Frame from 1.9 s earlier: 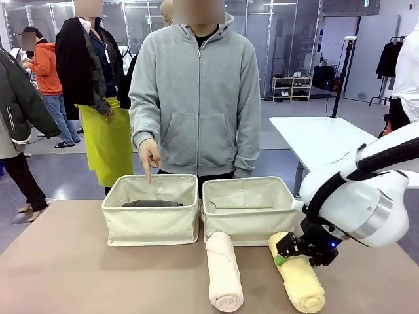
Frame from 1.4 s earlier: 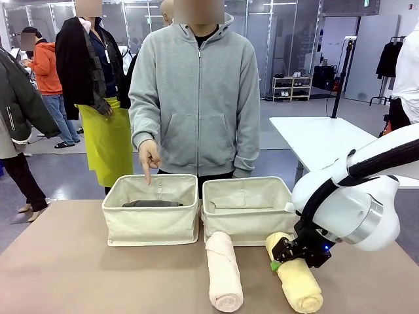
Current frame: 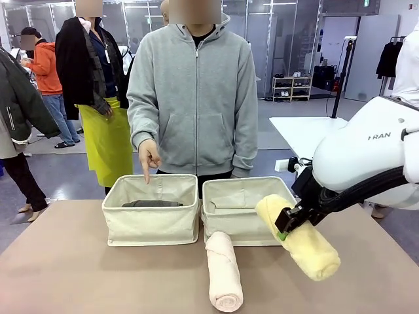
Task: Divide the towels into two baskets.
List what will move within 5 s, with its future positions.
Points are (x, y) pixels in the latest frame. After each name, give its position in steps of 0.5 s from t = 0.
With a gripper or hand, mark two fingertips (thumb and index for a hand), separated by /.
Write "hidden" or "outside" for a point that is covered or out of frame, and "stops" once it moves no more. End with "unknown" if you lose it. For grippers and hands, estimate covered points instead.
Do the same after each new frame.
yellow rolled towel: (298, 237) (299, 240) (255, 209) (197, 164) (163, 181) (154, 187) (153, 191) (154, 197) (154, 201) stops
robot's right gripper: (294, 235)/(278, 239) (296, 239)/(280, 243) (250, 206)/(239, 218) (197, 164)/(192, 178) (164, 181)/(160, 194) (154, 184)/(150, 198) (154, 184)/(149, 201) (155, 179)/(148, 201) (155, 179)/(149, 201) (155, 179)/(149, 201) (160, 178)/(152, 199)

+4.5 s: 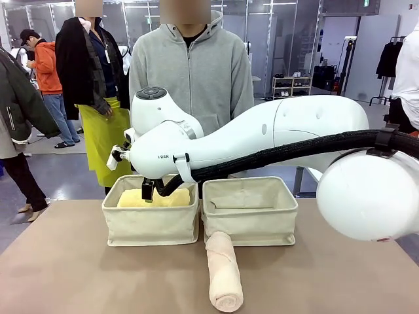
human hand on the right: outside outside outside outside outside outside (234, 185)/(239, 193) (238, 178)/(245, 189) (243, 166)/(253, 186) stops
robot's right gripper: (155, 179)/(149, 201) (160, 178)/(152, 199) (190, 172)/(176, 189) (235, 179)/(214, 188) (275, 186)/(259, 175) (340, 222)/(332, 199) outside/(413, 215) outside outside outside (381, 244)/(361, 216)

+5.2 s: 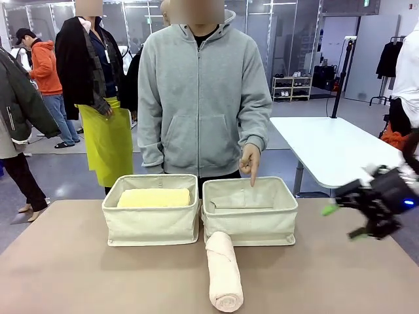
pale pink rolled towel: (224, 271) (224, 271) (224, 271) (224, 271) (224, 271) (224, 270) (224, 268) (233, 237) (237, 220) (238, 208) (240, 198)
robot's right gripper: (347, 238)/(322, 214) (281, 258)/(248, 243) (259, 260)/(225, 252) (244, 268)/(211, 263) (240, 280)/(207, 277) (234, 281)/(211, 280) (231, 279)/(213, 278) (237, 248)/(218, 251) (252, 223)/(242, 234) (251, 224)/(242, 234) (245, 187)/(244, 197)

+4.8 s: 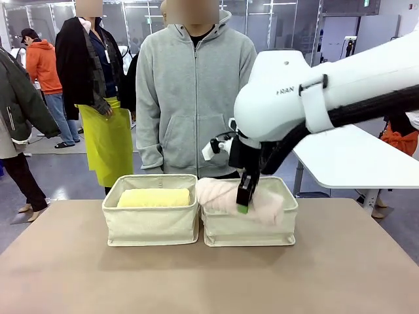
pale pink rolled towel: (240, 201) (240, 193) (241, 185) (242, 190) (243, 197) (246, 206) (247, 210) stops
human hand on the right: outside outside (236, 166)/(245, 186) outside outside outside outside outside outside (236, 185)/(241, 193) (233, 185)/(238, 194)
robot's right gripper: (247, 204)/(241, 215) (249, 181)/(250, 189) (247, 185)/(248, 194) (247, 185)/(248, 194) (247, 190)/(249, 201) (246, 186)/(249, 200) (246, 186)/(249, 200) (246, 186)/(249, 200) (256, 186)/(256, 198) (297, 186)/(293, 195) (359, 193)/(360, 181)

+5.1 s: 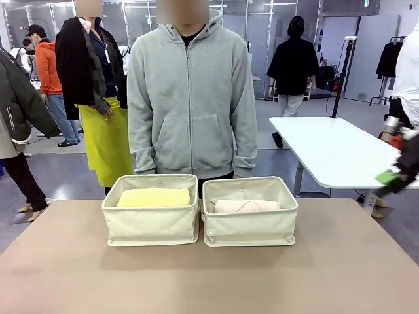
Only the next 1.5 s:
robot's right gripper: (376, 197)/(379, 181) outside stops

